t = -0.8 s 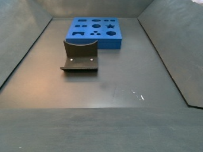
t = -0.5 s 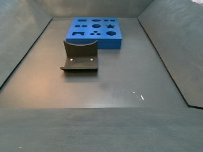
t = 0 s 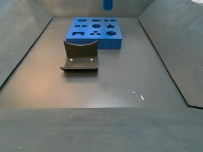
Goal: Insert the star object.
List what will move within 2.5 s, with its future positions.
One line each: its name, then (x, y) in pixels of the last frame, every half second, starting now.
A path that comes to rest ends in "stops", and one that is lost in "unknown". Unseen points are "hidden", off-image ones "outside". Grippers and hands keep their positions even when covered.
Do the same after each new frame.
blue star-shaped peg: (108, 3) (109, 7) (109, 12) (110, 15) stops

